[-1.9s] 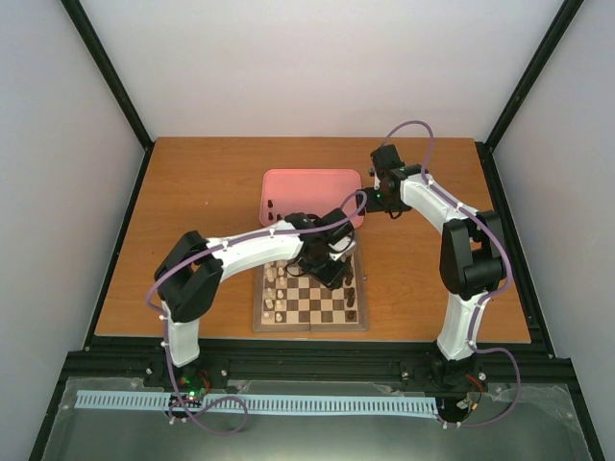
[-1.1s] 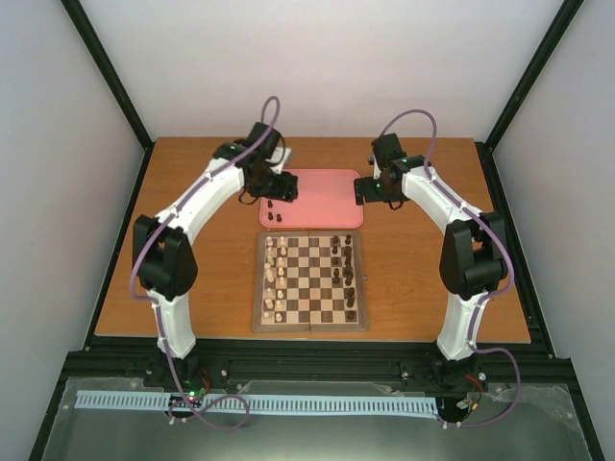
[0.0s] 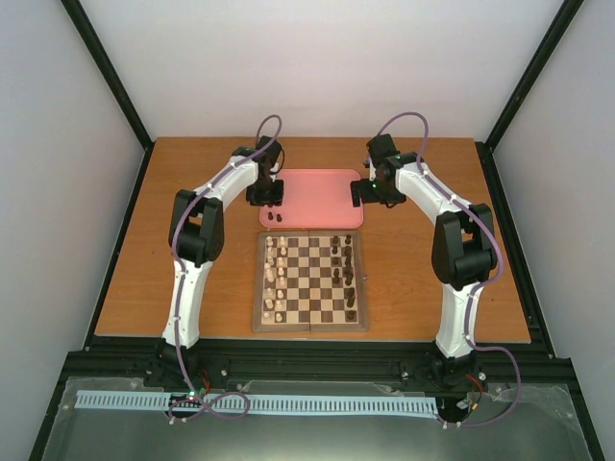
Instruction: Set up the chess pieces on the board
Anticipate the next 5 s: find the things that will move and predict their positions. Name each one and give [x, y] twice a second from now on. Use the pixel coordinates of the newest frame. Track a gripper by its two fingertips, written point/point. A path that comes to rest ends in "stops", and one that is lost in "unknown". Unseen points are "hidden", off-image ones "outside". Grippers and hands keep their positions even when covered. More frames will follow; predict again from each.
dark chess pawn: [270, 204] [270, 204] [269, 203] hidden hidden hidden hidden [336, 296] stops
robot's left gripper: [263, 204]/[277, 205] [267, 203]/[271, 203] [269, 203]/[271, 203] [304, 239]/[307, 240] [325, 276]/[328, 277] [333, 285]/[336, 286] [334, 293]/[337, 294] stops
robot's right gripper: [355, 202]/[387, 200] [355, 202]/[386, 200] [355, 202]/[386, 199] [353, 213]/[383, 210] [352, 220]/[382, 216] stops

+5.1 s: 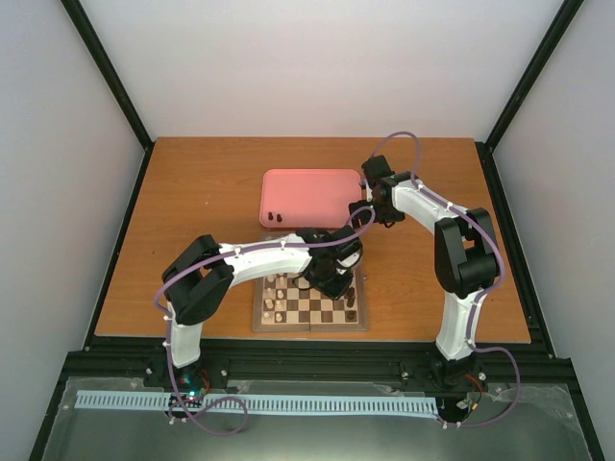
dark chess pawn: [279, 217] [279, 217] hidden [279, 217] [279, 217] [279, 217] [278, 217] [278, 216] [296, 223] [323, 281] [330, 300]
robot's left gripper: [334, 292]/[341, 297] [332, 285]/[341, 292] [300, 228]/[314, 233] [278, 215]/[291, 217] [270, 214]/[282, 215] [275, 213]/[284, 214] [277, 215]/[281, 216] [275, 211]/[279, 211] [300, 222]/[303, 223] [327, 282]/[330, 283] [331, 296]/[334, 298]
robot's right gripper: [355, 223]/[385, 218] [354, 222]/[385, 218] [353, 213]/[384, 209] [352, 209]/[383, 205] [351, 210]/[382, 206] [350, 209]/[381, 205] [350, 210]/[381, 206] [350, 210]/[381, 206] [350, 204]/[381, 199] [350, 207]/[381, 202] [352, 213]/[382, 208]

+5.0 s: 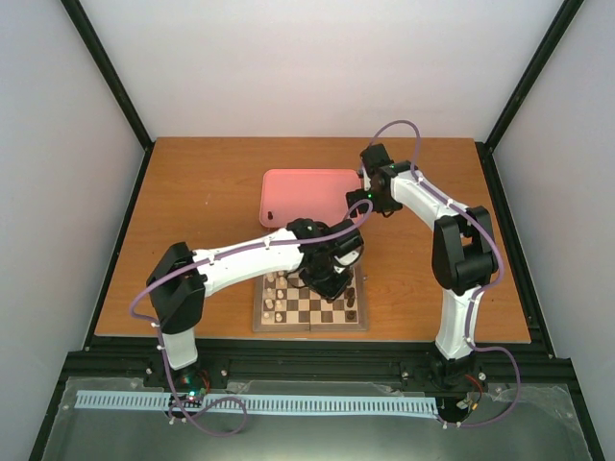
robot's left gripper: [332, 295]/[335, 297] [338, 296]/[341, 298] [338, 299]/[341, 301] [339, 302]/[342, 304] [337, 301]/[343, 304] [334, 298]/[342, 304] [334, 289]/[345, 297] [317, 288]/[329, 296] [316, 295]/[328, 304] [318, 297]/[330, 306] [323, 295]/[335, 304]

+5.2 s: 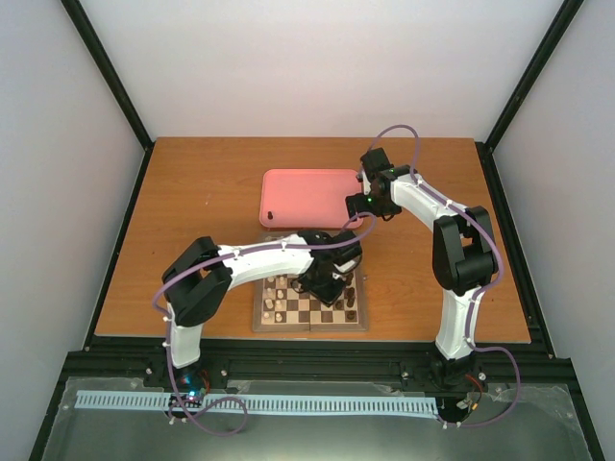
dark chess pawn: [270, 215] hidden [270, 215] [270, 215] [270, 215] [270, 215] [288, 211] hidden hidden hidden hidden
robot's left gripper: [319, 293]/[332, 302] [294, 233]/[309, 239] [260, 207]/[274, 208] [262, 209]/[275, 210] [265, 217]/[274, 218] [269, 215]/[271, 215] [279, 211]/[282, 211] [324, 269]/[326, 270] [323, 303]/[325, 305] [335, 310]/[337, 312] [341, 313]/[343, 315]

